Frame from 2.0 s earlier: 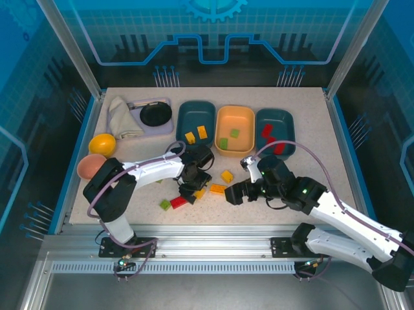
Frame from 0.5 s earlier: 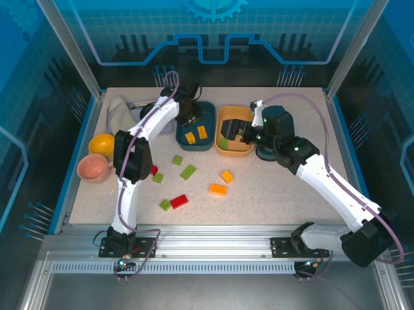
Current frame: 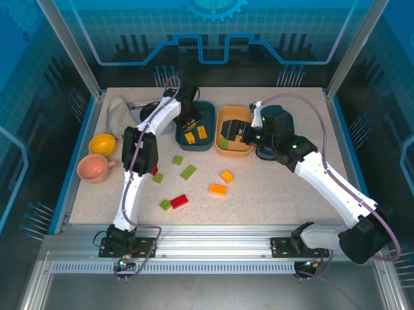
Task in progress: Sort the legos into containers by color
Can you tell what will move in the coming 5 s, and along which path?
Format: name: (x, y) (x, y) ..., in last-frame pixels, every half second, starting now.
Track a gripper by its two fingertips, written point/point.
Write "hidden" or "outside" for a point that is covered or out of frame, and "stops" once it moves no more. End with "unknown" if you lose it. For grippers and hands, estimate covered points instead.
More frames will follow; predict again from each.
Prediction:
long green lego brick: (188, 172) (188, 172) (188, 172) (188, 173) (191, 174) hidden (234, 143) stops
robot's left gripper: (186, 129)/(195, 122) (178, 114)/(192, 103) (138, 174)/(154, 159) (130, 190)/(146, 175) (132, 191)/(148, 178) (153, 176)/(169, 164) (182, 158)/(200, 149) (173, 161)/(192, 150) (134, 176)/(151, 162) (111, 197)/(128, 180) (105, 205)/(122, 188)
robot's right gripper: (223, 127)/(242, 131) (201, 154)/(219, 149) (179, 171)/(199, 170) (182, 173)/(198, 175) (187, 173)/(192, 174) (211, 150)/(217, 151) (232, 143)/(237, 144) (226, 141)/(241, 143) (173, 166)/(190, 155) (149, 181)/(165, 166) (146, 177)/(157, 166)

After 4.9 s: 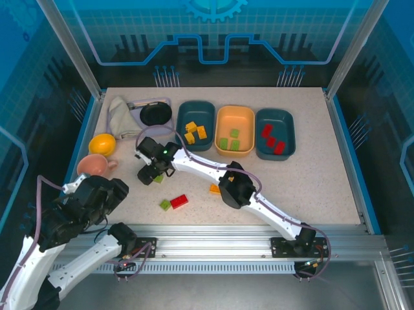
robot's left gripper: (106, 204)/(122, 187) (107, 203)/(123, 186) (147, 179)/(163, 167) (199, 150)/(215, 141) (218, 143)/(235, 135) (214, 149)/(231, 141) (205, 170)/(220, 161) (220, 176)/(232, 169) (222, 181)/(231, 176) (222, 174)/(227, 172) (203, 146)/(213, 140)
robot's right gripper: (145, 179)/(158, 166) (150, 173)/(155, 169) (177, 131)/(183, 128) (266, 123)/(273, 124) (276, 132)/(282, 134) (272, 128)/(285, 132) (243, 147)/(261, 145) (247, 180)/(266, 177) (248, 182)/(267, 179) (248, 182)/(267, 179) (238, 167)/(257, 165)

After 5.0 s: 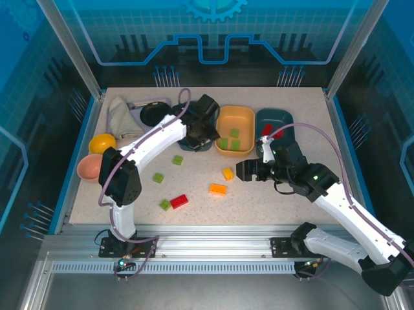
small yellow lego brick: (228, 174) (228, 174) (228, 173) (227, 171) (227, 171) (227, 172) (226, 172) (214, 150) (203, 128) (201, 119) (204, 119)
robot's left gripper: (203, 147)/(214, 141) (219, 176)/(234, 169) (224, 175)/(230, 173) (212, 149)/(215, 148) (220, 174)/(235, 167) (221, 177)/(232, 171) (221, 175)/(227, 172) (200, 143)/(207, 139) (194, 116)/(199, 112) (195, 122)/(204, 114) (169, 118)/(183, 106)
robot's right gripper: (238, 167)/(257, 165) (245, 175)/(264, 172) (246, 176)/(265, 174) (241, 169)/(260, 167) (240, 168)/(259, 165) (244, 170)/(263, 168) (244, 171)/(263, 169) (236, 161)/(254, 160) (220, 134)/(239, 136) (218, 133)/(236, 136) (194, 165)/(212, 157)

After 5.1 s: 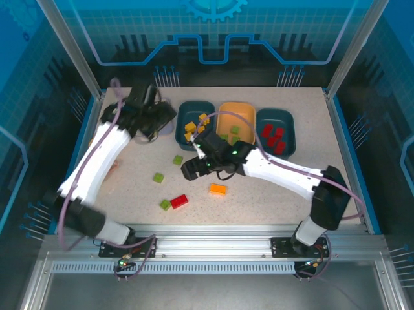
small green lego brick: (177, 160) hidden hidden hidden hidden hidden hidden (231, 122) stops
robot's left gripper: (157, 130)/(171, 116) (130, 191)/(144, 174) (127, 199)/(142, 183) (127, 201)/(142, 185) (131, 199)/(145, 184) (164, 168)/(180, 156) (185, 150)/(201, 138) (181, 152)/(198, 141) (143, 176)/(161, 163) (123, 203)/(139, 187) (122, 205)/(138, 188)
robot's right gripper: (187, 170)/(205, 161) (172, 163)/(193, 160) (171, 164)/(190, 162) (174, 160)/(183, 160) (179, 161)/(185, 161) (218, 130)/(225, 131) (229, 118)/(234, 119) (225, 121)/(239, 123) (196, 163)/(208, 150) (190, 210)/(189, 187) (179, 208)/(179, 190)

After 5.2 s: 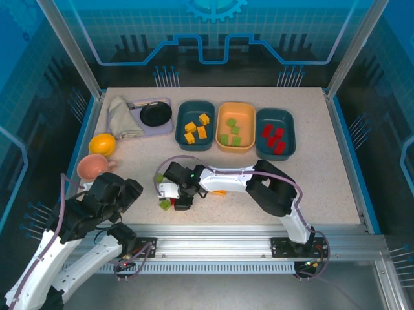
long red lego brick: (179, 201) (185, 191) (250, 116) (257, 117) (265, 118) (272, 119) (271, 121) stops
robot's left gripper: (123, 205)/(138, 188) (129, 201)/(144, 186) (175, 172)/(191, 162) (209, 151)/(225, 143) (212, 149)/(228, 141) (216, 145)/(233, 138) (226, 130)/(243, 125) (223, 136)/(241, 131) (199, 177)/(215, 164) (209, 200)/(218, 181) (217, 196)/(222, 184)
robot's right gripper: (178, 206)/(178, 195) (182, 196)/(183, 190) (248, 121)/(254, 119) (270, 123)/(275, 126) (271, 117)/(273, 122) (272, 118)/(273, 123) (273, 117)/(272, 124) (273, 112)/(272, 124) (236, 131)/(254, 139) (245, 186)/(263, 182) (248, 195)/(265, 190)

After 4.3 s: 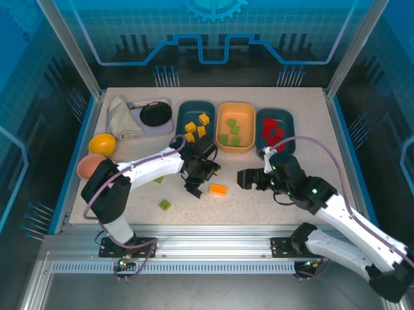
long yellow-orange lego brick: (218, 189) (218, 189) (218, 189) (210, 165) (197, 125) (192, 116) stops
robot's left gripper: (202, 194)/(215, 176) (215, 200)/(222, 183) (217, 196)/(220, 188) (212, 177)/(216, 170) (193, 127)/(198, 122) (190, 116)/(195, 112) (189, 119)/(195, 115) (186, 119)/(197, 112) (155, 131)/(170, 117) (123, 196)/(139, 175) (114, 209)/(131, 188)
robot's right gripper: (239, 175)/(259, 173) (248, 192)/(265, 188) (249, 195)/(266, 191) (242, 192)/(257, 186) (215, 156)/(232, 151) (219, 127)/(236, 129) (219, 126)/(236, 128) (219, 127)/(236, 129) (196, 167)/(212, 156) (162, 187)/(175, 173) (155, 185)/(166, 172)

